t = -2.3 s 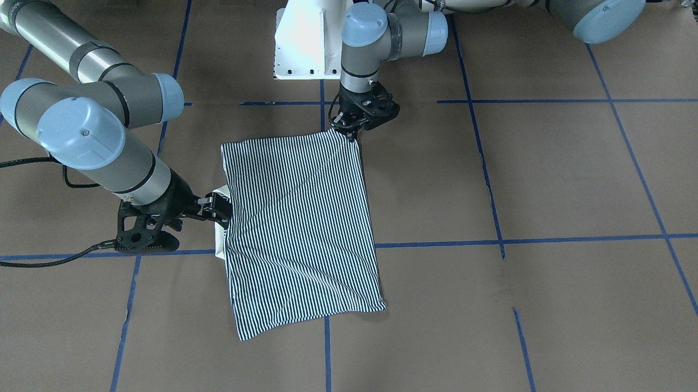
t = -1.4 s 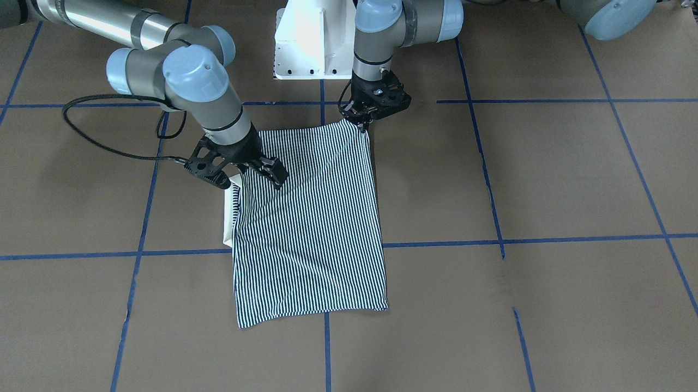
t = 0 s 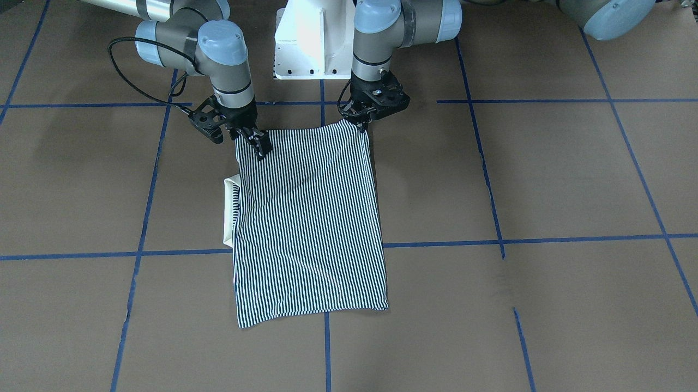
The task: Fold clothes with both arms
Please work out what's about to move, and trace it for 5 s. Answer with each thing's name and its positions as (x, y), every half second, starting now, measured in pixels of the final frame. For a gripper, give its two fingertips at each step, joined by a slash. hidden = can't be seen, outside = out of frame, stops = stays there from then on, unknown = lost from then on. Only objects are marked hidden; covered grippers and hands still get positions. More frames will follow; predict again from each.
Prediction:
striped shirt: (306, 222) (306, 222) (306, 222) (306, 222) (307, 221) (307, 220) (311, 208) (320, 177) (323, 176) (325, 175) (333, 189)
robot's left gripper: (362, 132)/(362, 132) (362, 131)/(361, 131) (362, 131)/(361, 131) (361, 130)/(361, 131) (361, 130)/(360, 130) (360, 130)/(359, 130) (359, 117)/(359, 117) (354, 79)/(353, 79) (351, 72)/(350, 72) (364, 94)/(363, 95) (379, 117)/(379, 117)
robot's right gripper: (262, 158)/(237, 140) (261, 160)/(233, 144) (259, 162)/(230, 147) (259, 161)/(234, 149) (251, 158)/(244, 155) (249, 156)/(248, 156) (251, 150)/(250, 150) (254, 123)/(252, 122) (269, 115)/(267, 115) (280, 145)/(278, 144) (296, 182)/(294, 181)

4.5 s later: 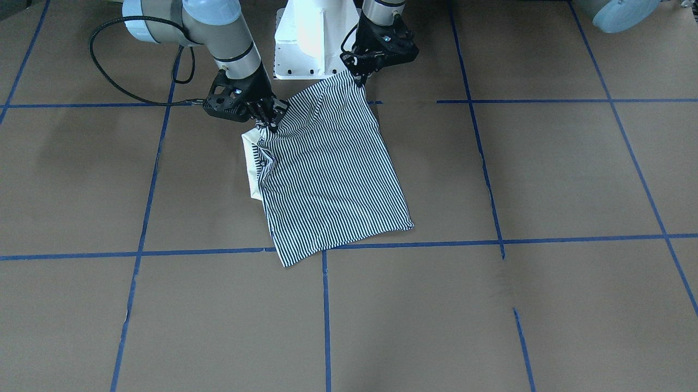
striped shirt: (325, 175) (333, 189) (340, 203) (339, 208) stops
robot's left gripper: (364, 95)/(363, 95) (379, 117)/(379, 117) (381, 143)/(380, 143) (398, 185)/(397, 185) (440, 235)/(412, 246) (444, 221)/(408, 234) (395, 175)/(363, 188) (368, 180)/(337, 194) (354, 190)/(325, 205) (346, 198)/(316, 213) (345, 214)/(315, 228)
robot's right gripper: (280, 145)/(279, 145) (296, 182)/(294, 182) (300, 209)/(298, 209) (298, 228)/(296, 228) (297, 276)/(276, 266) (273, 287)/(234, 273) (233, 281)/(191, 272) (226, 283)/(183, 274) (222, 282)/(179, 272) (218, 277)/(176, 268) (215, 275)/(173, 266)

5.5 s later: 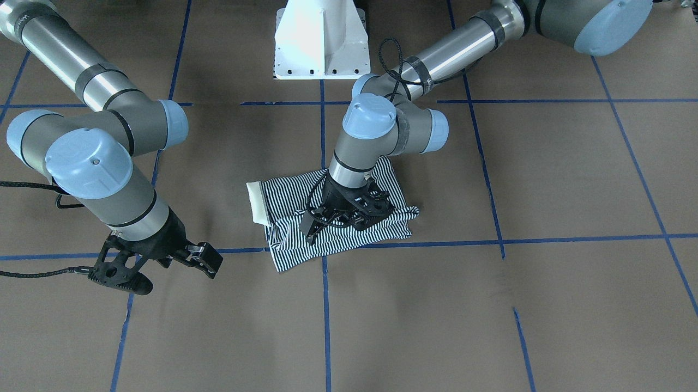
robot's left gripper: (340, 227)/(309, 242) (341, 249)/(310, 264) (357, 271)/(324, 286) (455, 270)/(417, 279) (634, 259)/(586, 258) outside outside outside outside outside outside
robot's right gripper: (214, 274)/(172, 265) (203, 264)/(162, 256) (184, 261)/(141, 254) (95, 258)/(49, 256) outside outside outside outside outside outside outside

